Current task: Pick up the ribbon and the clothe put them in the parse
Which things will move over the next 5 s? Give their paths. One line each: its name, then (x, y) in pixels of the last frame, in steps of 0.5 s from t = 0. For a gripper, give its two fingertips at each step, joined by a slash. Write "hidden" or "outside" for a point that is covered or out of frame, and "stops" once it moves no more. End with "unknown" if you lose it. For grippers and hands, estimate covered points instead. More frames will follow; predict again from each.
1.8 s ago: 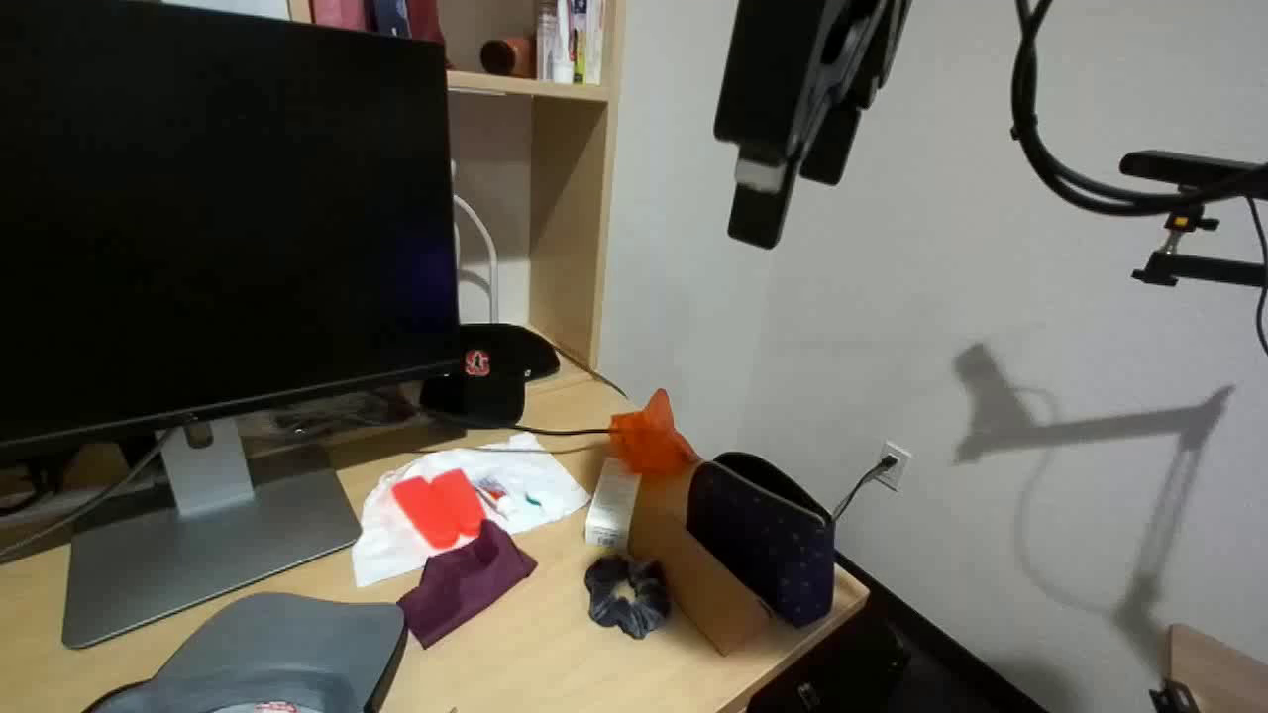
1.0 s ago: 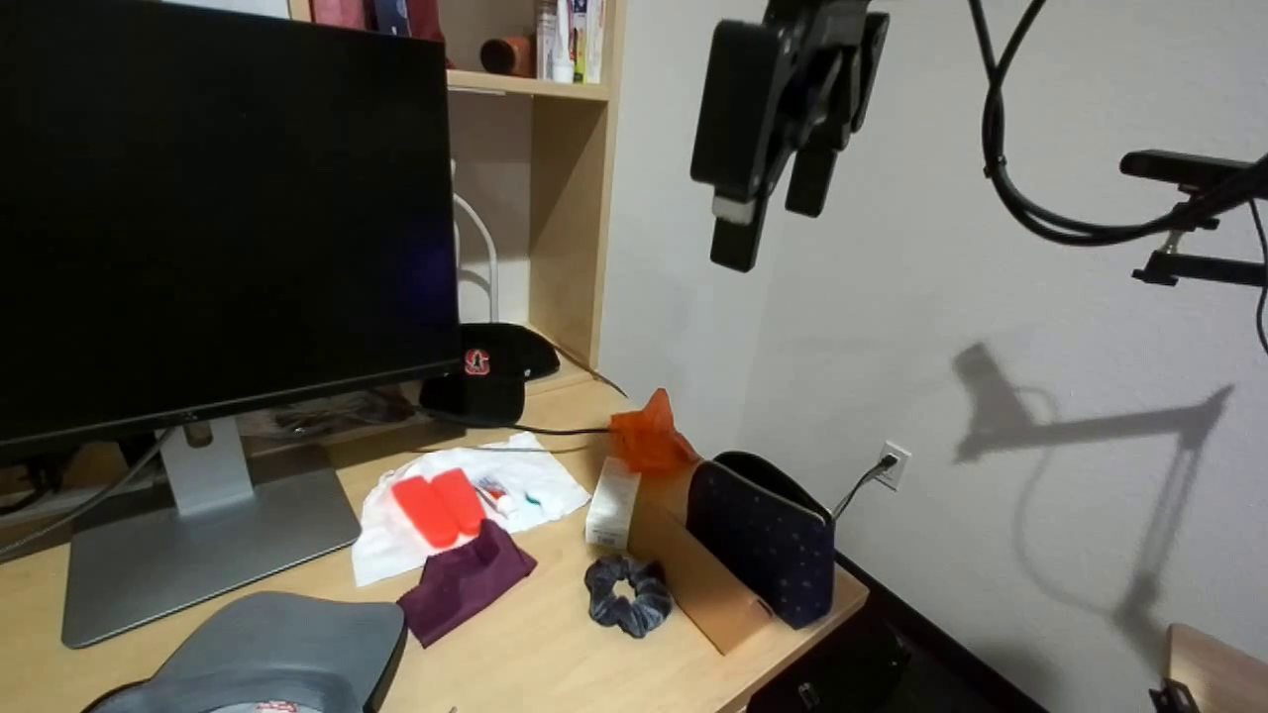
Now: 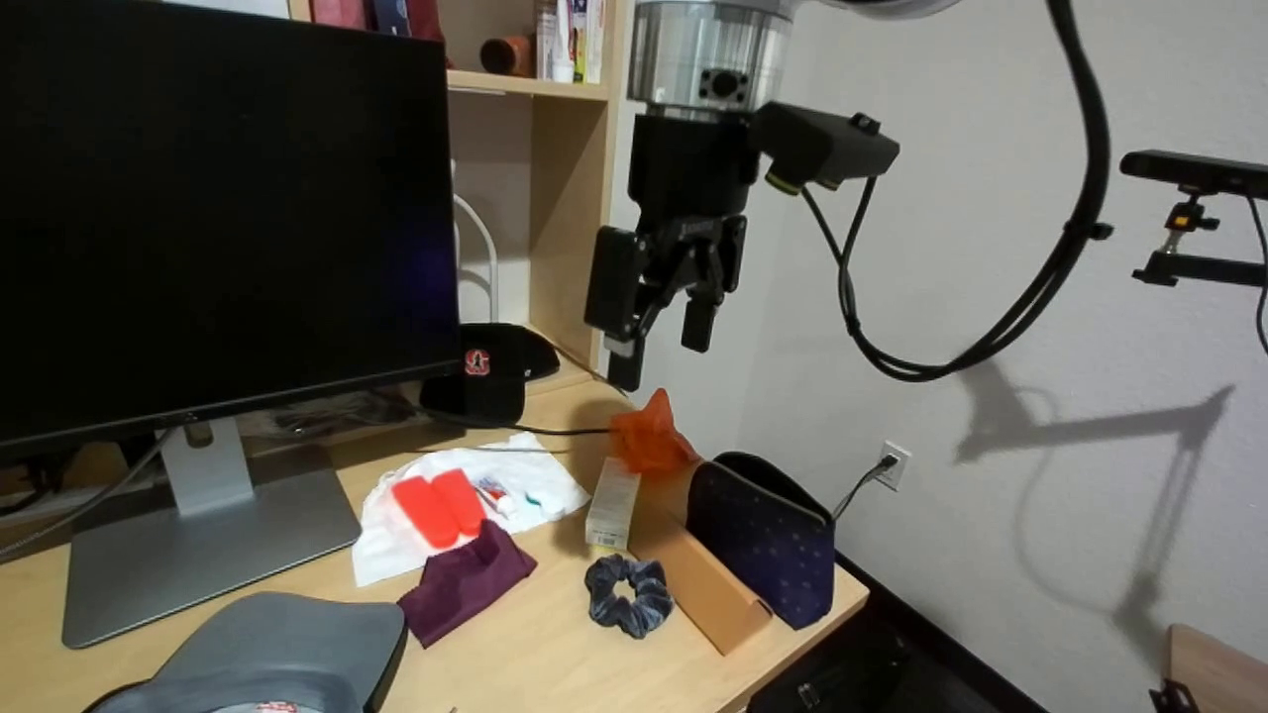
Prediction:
dark grey velvet scrunchie: (628, 594) (628, 594) (628, 594) (628, 594) (628, 594) (628, 594) (628, 596) (621, 599) (610, 600) (630, 569) (671, 526)
gripper: (693, 350)/(627, 384) (697, 383)/(631, 419) (670, 481)/(609, 524) (655, 519)/(597, 567) (656, 522)/(599, 570) (637, 554)/(579, 600) (626, 596)/(564, 638) (608, 605)/(570, 628) (585, 604)/(579, 607) (604, 567)/(597, 570) (656, 515)/(649, 516)

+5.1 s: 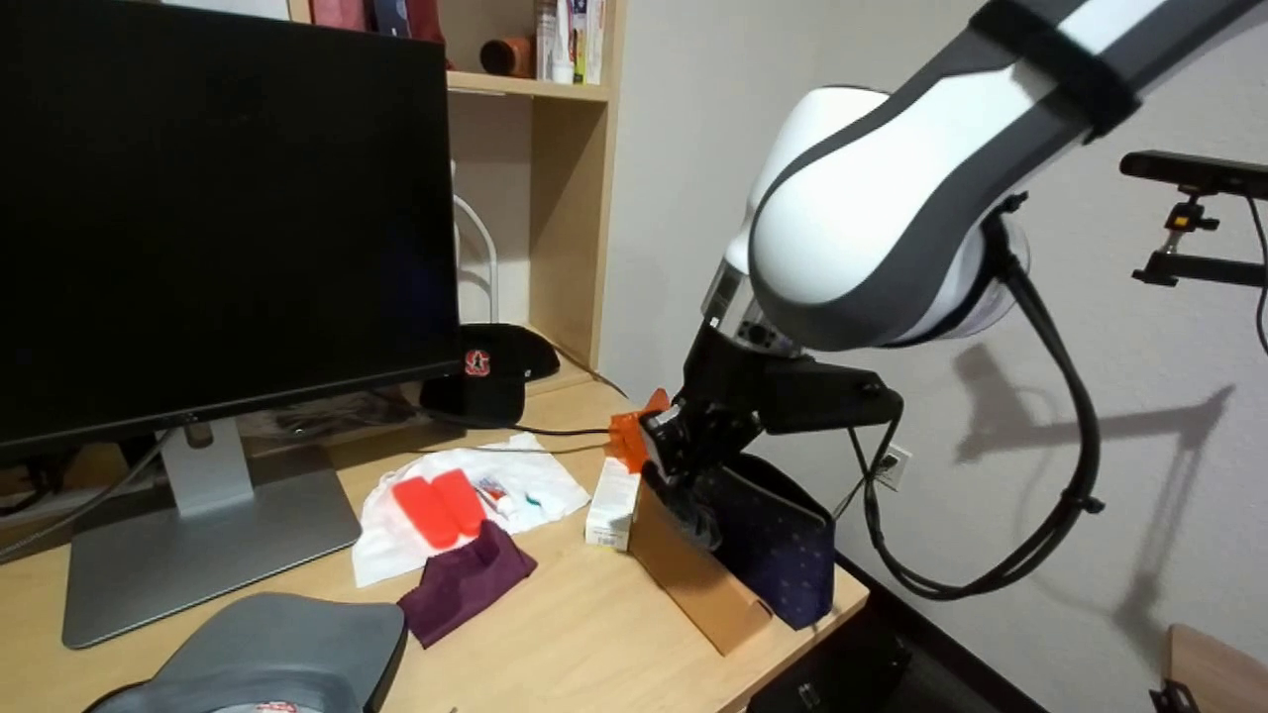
dark grey velvet scrunchie: (685, 513) (737, 452) (770, 437) (766, 453) (753, 477) (751, 484) (751, 488) hidden hidden hidden hidden
gripper: (670, 500)/(664, 501) (727, 439)/(720, 439) (771, 427)/(766, 427) (759, 450)/(755, 451) (743, 478)/(739, 479) (742, 474)/(719, 478) (734, 446)/(696, 453) (752, 428)/(709, 435) (783, 463)/(731, 490) (722, 469)/(670, 504) (709, 465)/(657, 499)

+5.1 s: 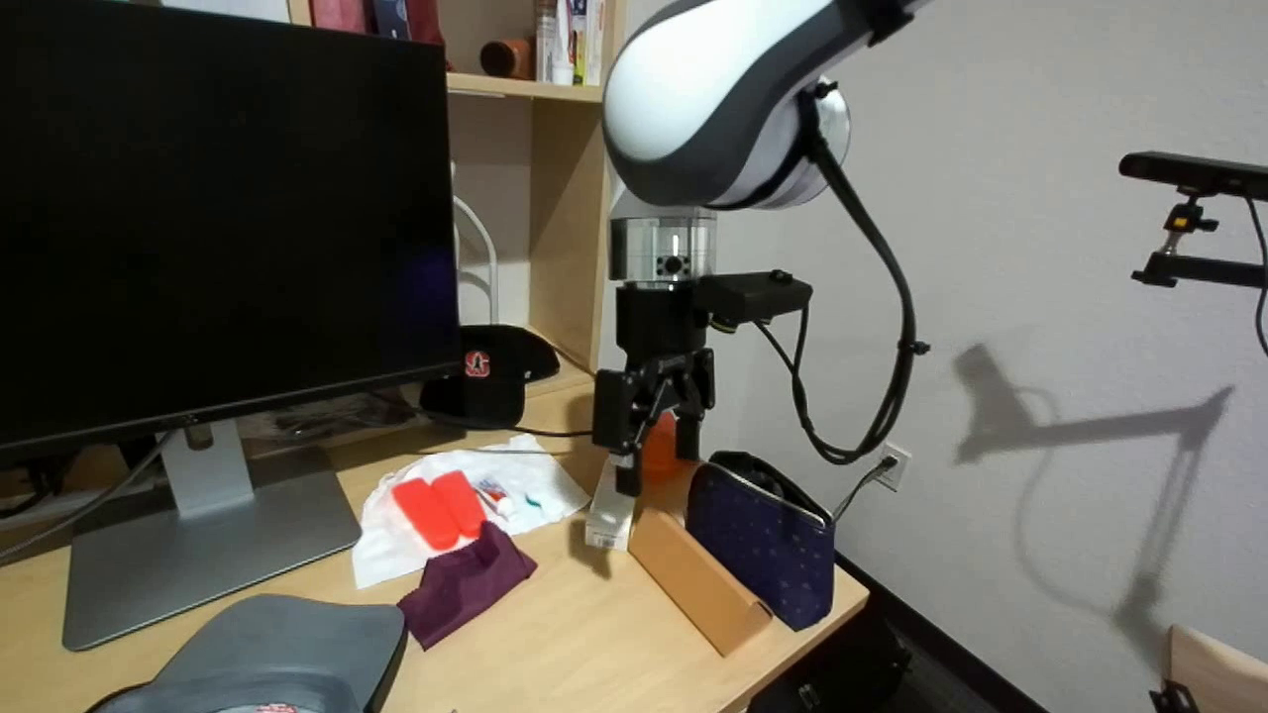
gripper: (689, 458)/(635, 491) (601, 469)/(543, 503) (541, 512)/(482, 556) (538, 518)/(479, 562) (533, 525)/(474, 571) (529, 523)/(467, 567) (534, 541)/(482, 578) (523, 556)/(501, 571) (514, 557)/(509, 561) (517, 530)/(489, 548) (530, 514)/(472, 551)

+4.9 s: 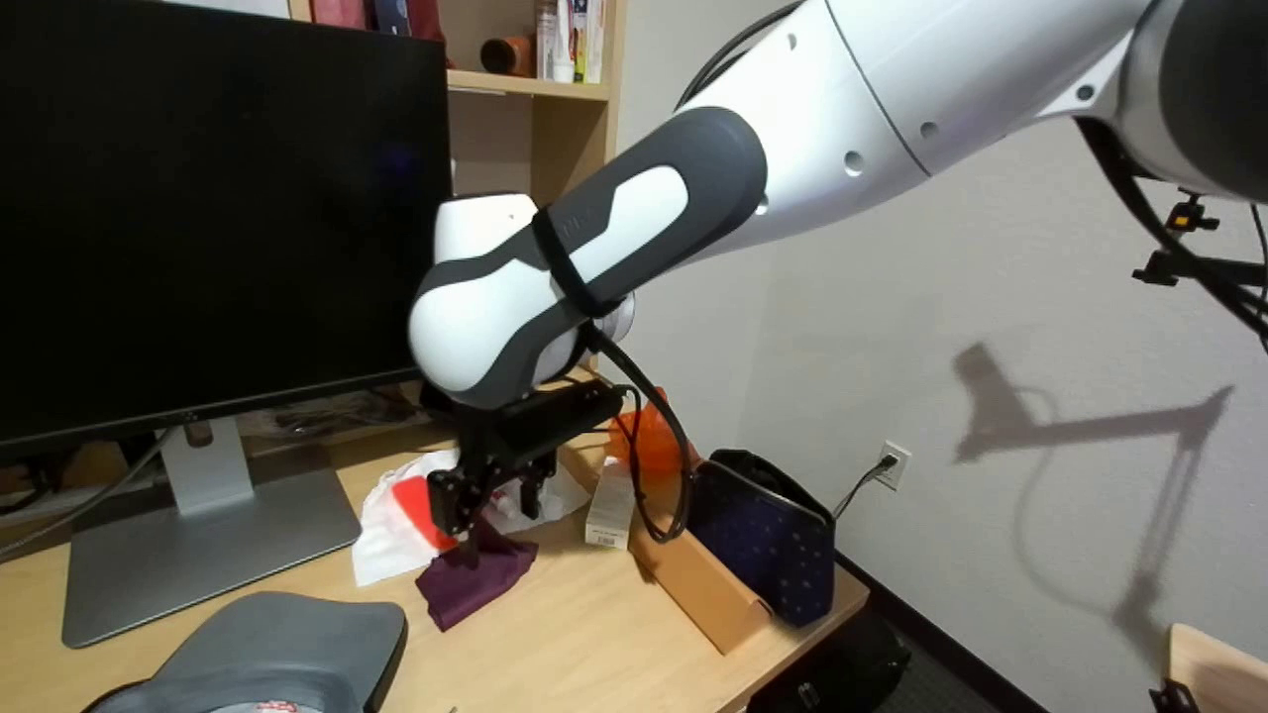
gripper: (528, 517)/(474, 551) (526, 518)/(473, 553) (508, 537)/(486, 553) (502, 546)/(498, 549) (515, 534)/(482, 560) (531, 522)/(474, 568) (528, 534)/(484, 571) (515, 551)/(500, 563) (512, 545)/(508, 548) (543, 510)/(538, 514) (568, 500)/(549, 517)

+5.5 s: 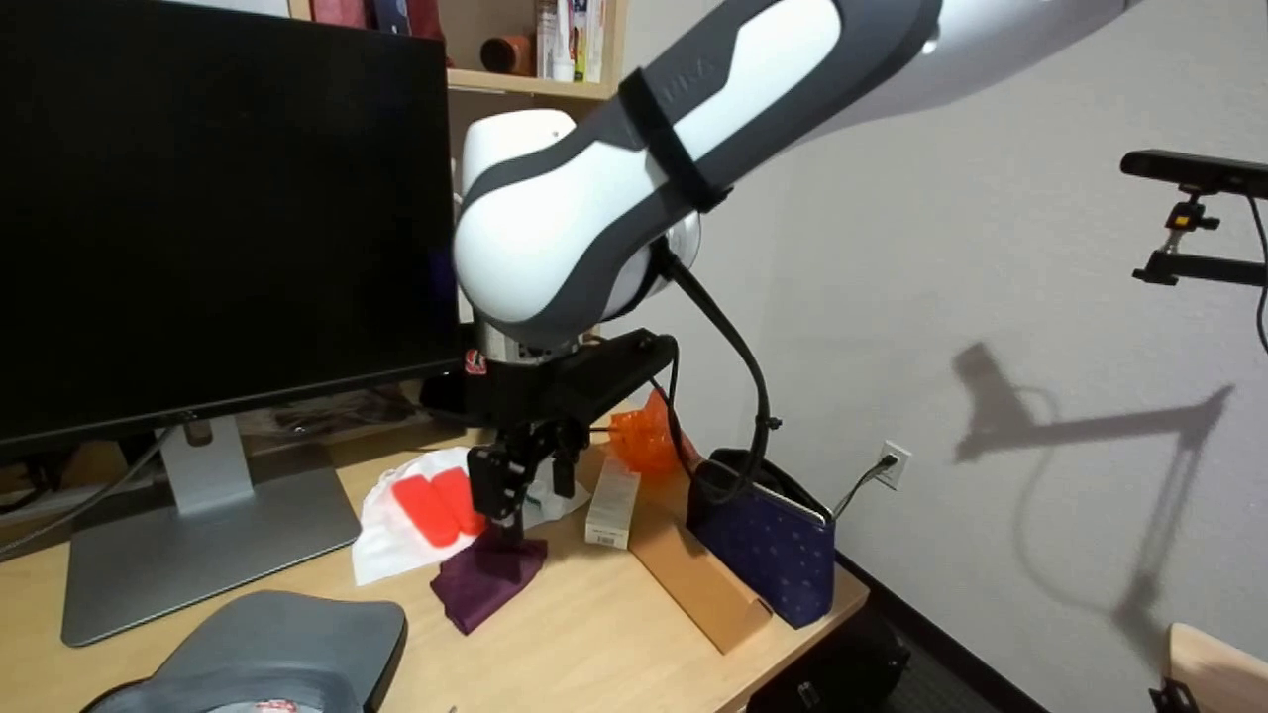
purple cloth: (487, 574) (487, 574) (487, 574) (485, 577) (490, 571) (524, 549) (596, 517) (657, 482) (701, 446) (720, 464) (745, 491)
gripper: (564, 497)/(516, 540) (554, 528)/(502, 580) (536, 531)/(489, 583) (523, 550)/(494, 586) (510, 559)/(503, 567) (533, 509)/(529, 513) (600, 472)/(597, 475) (675, 415)/(671, 417) (715, 387)/(711, 387) (734, 412)/(730, 410) (759, 456)/(755, 454)

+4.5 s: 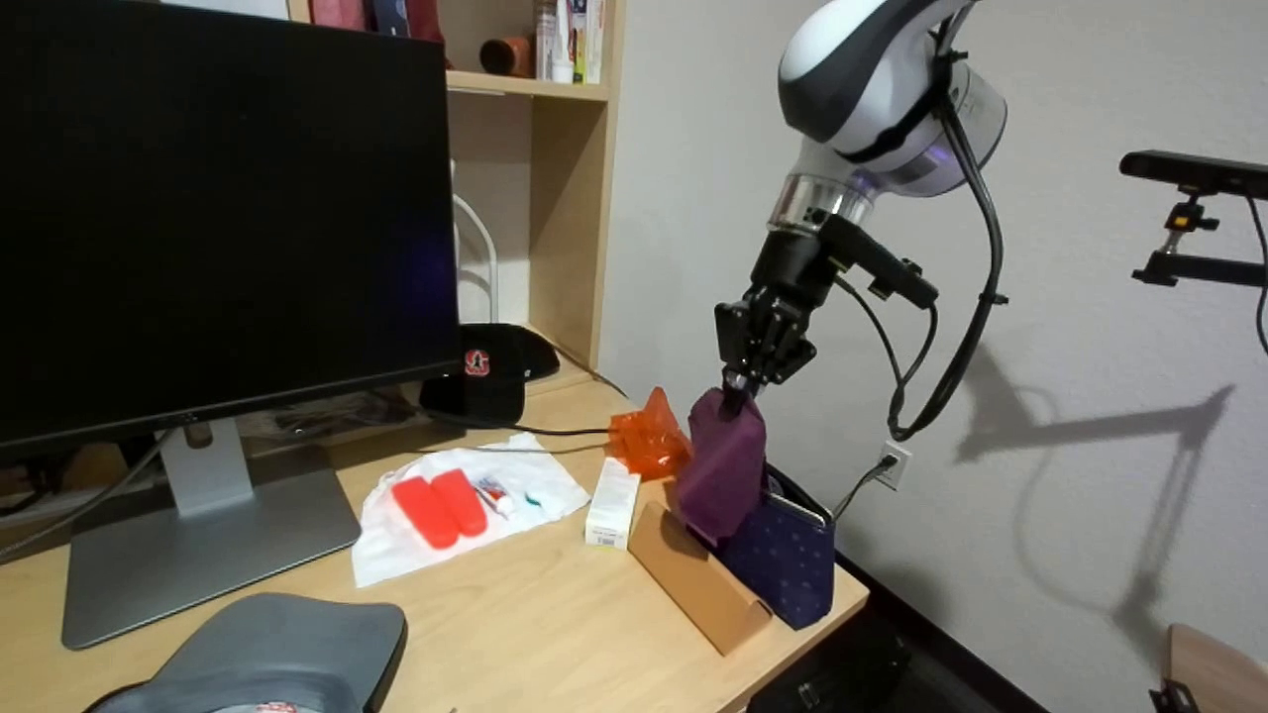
purple cloth: (721, 465) (747, 493) (754, 491) (726, 490) (716, 511) (776, 536) (795, 529) (802, 509) (809, 492) (805, 485) (792, 481)
gripper: (736, 415)/(731, 413) (761, 458)/(757, 456) (777, 450)/(772, 447) (736, 428)/(731, 427) (721, 442)/(717, 440) (772, 472)/(767, 472) (791, 465)/(785, 466) (801, 447)/(795, 448) (808, 420)/(802, 420) (819, 435)/(812, 436) (799, 433)/(793, 434)

